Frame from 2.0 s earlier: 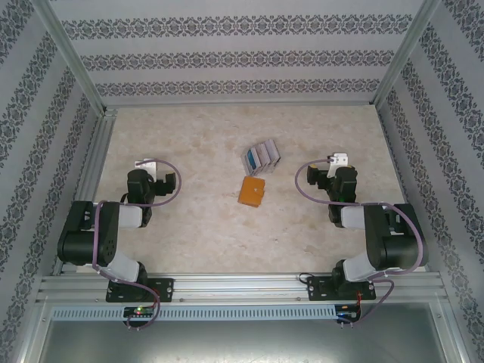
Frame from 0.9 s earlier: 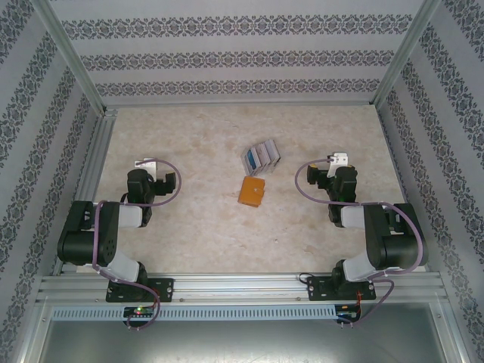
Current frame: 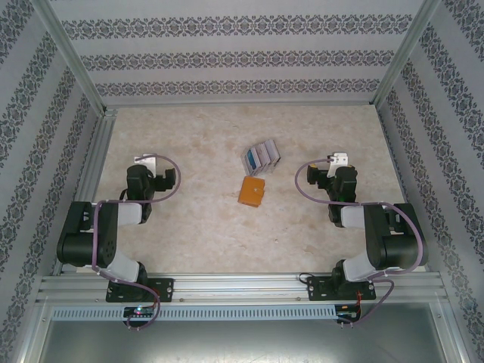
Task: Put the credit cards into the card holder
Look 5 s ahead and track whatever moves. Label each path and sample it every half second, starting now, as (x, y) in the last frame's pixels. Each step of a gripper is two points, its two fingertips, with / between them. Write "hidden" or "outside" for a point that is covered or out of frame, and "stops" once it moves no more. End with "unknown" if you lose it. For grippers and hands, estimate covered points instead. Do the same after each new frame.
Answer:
orange card holder: (252, 191) (252, 191) (252, 191) (252, 191) (252, 191) (252, 191) (252, 191) (252, 192) (248, 194) (236, 201) (248, 199)
robot's left gripper: (144, 169)/(169, 169) (132, 158)/(159, 154) (135, 152)/(159, 142) (144, 163)/(166, 151) (163, 178)/(184, 167) (181, 180)/(203, 172) (184, 180)/(205, 173) (184, 180)/(206, 172) (184, 179)/(206, 172) (184, 177)/(205, 170) (193, 181)/(211, 174)
robot's right gripper: (314, 165)/(340, 166) (318, 155)/(345, 157) (307, 147)/(327, 155) (268, 170)/(291, 171) (247, 189)/(266, 185) (249, 192)/(259, 189) (252, 190)/(261, 185) (253, 192)/(262, 187) (254, 192)/(257, 190) (240, 197)/(242, 196) (244, 183)/(245, 182)

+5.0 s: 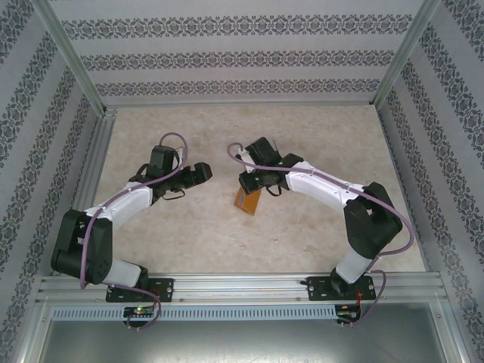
orange card holder: (248, 199) (240, 197) (248, 179) (242, 165) (240, 161) (240, 165) (230, 179) (220, 194) (213, 202) stops
robot's left gripper: (192, 180)/(211, 173) (206, 187)/(221, 178) (222, 181)/(230, 171) (228, 171)/(233, 161) (233, 162)/(234, 155) (230, 154)/(230, 154) (206, 184)/(206, 183) (200, 191)/(200, 191) (198, 193)/(198, 193) (199, 188)/(199, 188) (198, 193)/(198, 192)
robot's right gripper: (244, 183)/(244, 182) (245, 177)/(246, 177) (250, 156)/(251, 156) (247, 142)/(247, 142) (246, 135)/(246, 135) (252, 143)/(252, 143) (234, 186)/(235, 186) (235, 181)/(243, 181) (209, 192)/(211, 192) (210, 196)/(213, 198) (213, 194)/(219, 197)

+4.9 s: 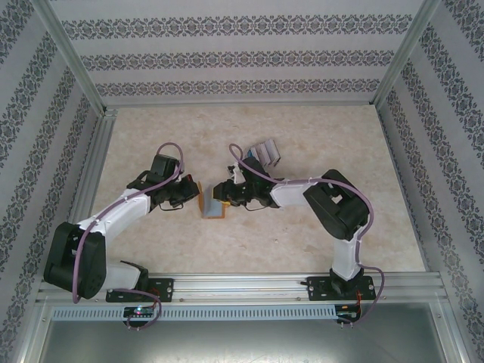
orange card holder: (212, 201) (211, 201) (211, 204) (216, 194) (219, 188) (219, 189) (219, 189) (216, 192) (215, 194) (217, 191) (218, 187)
robot's left gripper: (198, 192)/(198, 192) (197, 194)/(197, 193) (190, 201)/(190, 201) (189, 223)/(189, 223) (188, 179)/(193, 175) (201, 169)/(208, 163) (205, 170)/(211, 164) (201, 188)/(208, 182) (198, 203)/(205, 198) (199, 208)/(205, 203) (202, 211)/(208, 205)
robot's right gripper: (212, 196)/(218, 199) (207, 190)/(212, 191) (214, 200)/(219, 201) (214, 184)/(220, 184) (215, 192)/(221, 191) (215, 194)/(220, 192) (216, 194)/(221, 192) (216, 193)/(221, 192) (218, 189)/(224, 188) (218, 184)/(224, 183) (215, 176)/(222, 176)

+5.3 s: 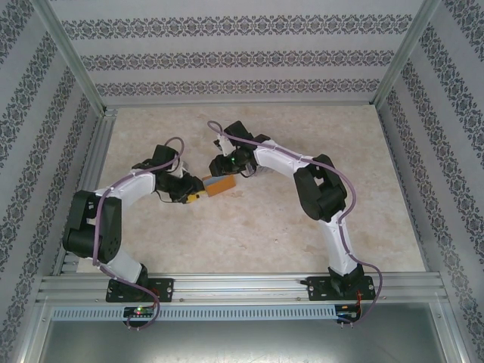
orange card holder: (219, 184) (220, 184) (222, 185) (225, 189) (226, 190) (226, 190) stops
robot's left gripper: (199, 197)/(205, 192) (197, 193)/(203, 189) (202, 187)/(205, 184) (210, 191)/(213, 187) (210, 197)/(214, 192) (212, 196)/(217, 189) (215, 184)/(219, 177) (216, 193)/(220, 186) stops
robot's right gripper: (213, 173)/(221, 172) (213, 178)/(221, 176) (222, 193)/(229, 191) (222, 194)/(229, 193) (223, 194)/(230, 193) (223, 194)/(230, 193) (223, 194)/(230, 193) (223, 194)/(231, 193) (223, 193)/(232, 192) (249, 153)/(259, 154) (272, 149)/(283, 152)

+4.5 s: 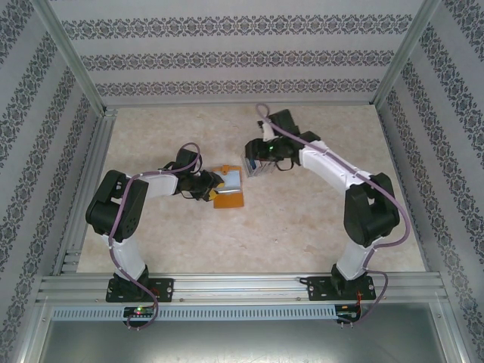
black credit card: hidden (271, 151) (271, 152) (270, 152) (269, 151) (270, 149) (276, 143) (282, 138) (256, 166) (229, 177) (229, 184)
robot's left gripper: (218, 194)/(223, 186) (218, 194)/(223, 187) (218, 194)/(223, 187) (218, 194)/(223, 187) (218, 194)/(223, 187) (218, 194)/(223, 187) (218, 194)/(223, 187) (217, 195)/(222, 188) (212, 194)/(218, 187) (206, 177)/(213, 170) (200, 164)/(208, 158)
robot's right gripper: (248, 153)/(258, 154) (272, 149)/(283, 152) (263, 147)/(274, 149) (261, 150)/(272, 151) (261, 151)/(272, 151) (263, 148)/(273, 149) (271, 147)/(272, 147) (281, 137)/(282, 137) (258, 169)/(258, 169) (231, 176)/(232, 176) (222, 183)/(223, 183)

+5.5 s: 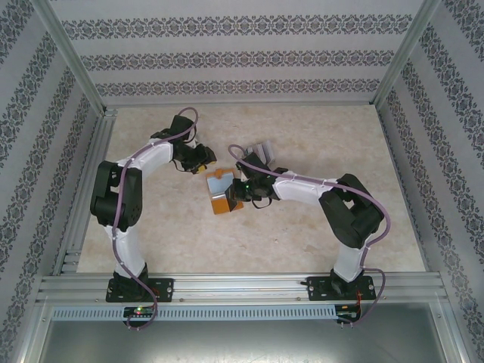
orange card holder: (224, 191) (224, 191) (224, 191) (226, 193) (226, 200) (226, 202) (226, 200) stops
robot's left gripper: (206, 168)/(214, 162) (214, 162)/(222, 159) (218, 168)/(226, 167) (223, 172)/(224, 172) (211, 190)/(211, 190) (205, 197)/(206, 196) (204, 196)/(204, 195) (204, 196)/(205, 195) (204, 196)/(204, 195) (203, 195)/(204, 195) (195, 197)/(201, 193)

